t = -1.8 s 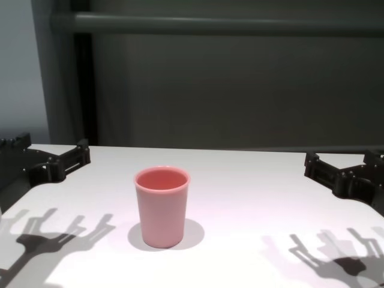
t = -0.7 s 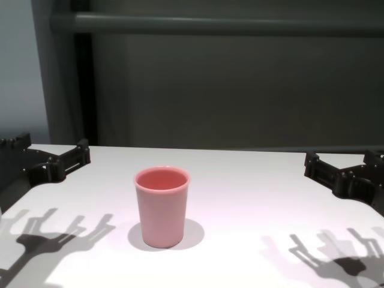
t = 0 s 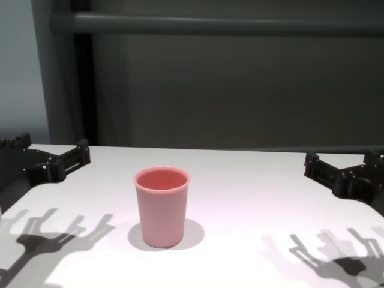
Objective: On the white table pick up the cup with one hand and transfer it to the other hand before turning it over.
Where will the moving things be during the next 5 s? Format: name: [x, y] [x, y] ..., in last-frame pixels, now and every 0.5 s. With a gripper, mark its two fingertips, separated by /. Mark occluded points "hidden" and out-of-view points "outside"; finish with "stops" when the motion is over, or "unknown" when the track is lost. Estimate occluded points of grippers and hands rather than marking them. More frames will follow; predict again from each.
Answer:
robot's left gripper: [25, 155]/[80, 160] [25, 155]/[80, 160] [25, 155]/[80, 160] [25, 155]/[80, 160] [25, 155]/[80, 160] [22, 143]/[77, 151] [31, 117]/[84, 136] [65, 91]/[110, 129] [96, 60]/[128, 116] [127, 73]/[139, 138] [145, 117]/[137, 185]

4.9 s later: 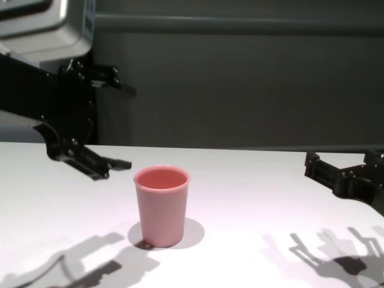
pink plastic cup: [162, 206] [162, 206] [162, 206] [162, 206] [162, 206] [163, 206] [165, 202] [177, 177] [187, 132] [189, 84] [193, 49]
robot's left gripper: [142, 107]/[139, 175] [154, 150]/[135, 216] [168, 173]/[141, 235] [178, 190]/[148, 249] [181, 201]/[150, 255] [180, 206]/[155, 251] [176, 211]/[161, 238] [177, 211]/[172, 222] [189, 165]/[189, 170] [191, 107]/[191, 110] [193, 70]/[194, 72]

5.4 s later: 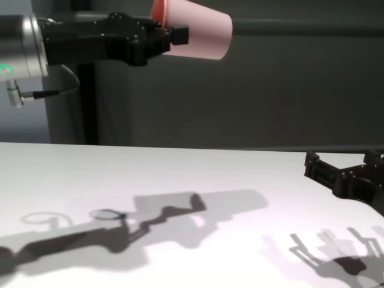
pink plastic cup: [191, 29] [193, 33] [194, 36] stops
robot's right gripper: [318, 177]/[376, 175] [318, 177]/[376, 175] [318, 177]/[375, 175] [318, 177]/[375, 175] [321, 179]/[376, 185] [331, 174]/[377, 196] [320, 147]/[353, 180] [303, 116]/[324, 157] [293, 96]/[301, 142] [275, 85]/[275, 135] [257, 66]/[256, 119]

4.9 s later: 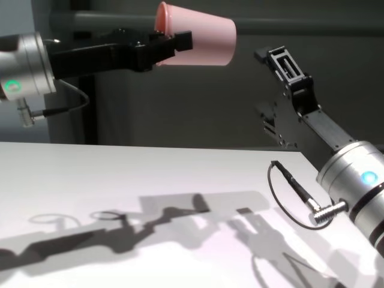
robot's right gripper: [259, 71]/[259, 123] [252, 49]/[251, 102] [252, 33]/[250, 87] [248, 29]/[243, 83] [240, 31]/[233, 85] [228, 36]/[222, 88] [218, 34]/[212, 87] [209, 34]/[203, 86] [204, 35]/[199, 86] [205, 36]/[201, 84] [208, 37]/[204, 81]

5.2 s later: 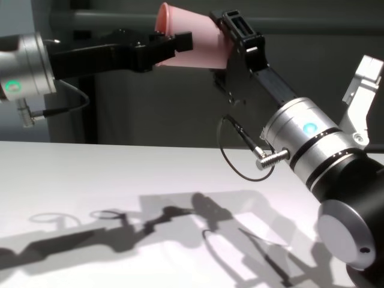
robot's left gripper: [192, 50]/[193, 51] [192, 49]/[193, 50] [192, 49]/[193, 50] [192, 50]/[193, 51] [192, 50]/[195, 52] [190, 49]/[200, 53] [170, 51]/[191, 60] [133, 56]/[164, 69] [88, 63]/[127, 75] [52, 91]/[97, 99] [43, 129]/[89, 130]
robot's right gripper: [210, 36]/[206, 79] [214, 29]/[209, 71] [216, 27]/[210, 67] [216, 28]/[210, 68] [215, 28]/[210, 68] [215, 28]/[209, 68] [218, 28]/[212, 68] [221, 29]/[215, 69] [221, 32]/[215, 72] [220, 36]/[215, 75] [218, 39]/[214, 78]

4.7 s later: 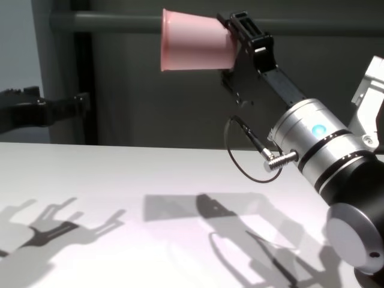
pink plastic cup: [199, 41] [197, 45] [193, 48] [195, 60] [203, 77] [232, 114] [225, 139] [221, 157] [217, 176] [214, 191] [215, 200]
robot's left gripper: [45, 107]/[91, 112] [46, 142]/[93, 141] [60, 162]/[105, 156] [65, 165]/[111, 159] stops
robot's right gripper: [219, 38]/[215, 77] [216, 40]/[213, 79] [212, 42]/[209, 81] [209, 48]/[207, 87] [224, 67]/[230, 104] [240, 95]/[261, 121] [223, 124]/[255, 136] [209, 149]/[245, 149] [205, 171]/[241, 165] [200, 185]/[237, 178] [195, 195]/[233, 188]

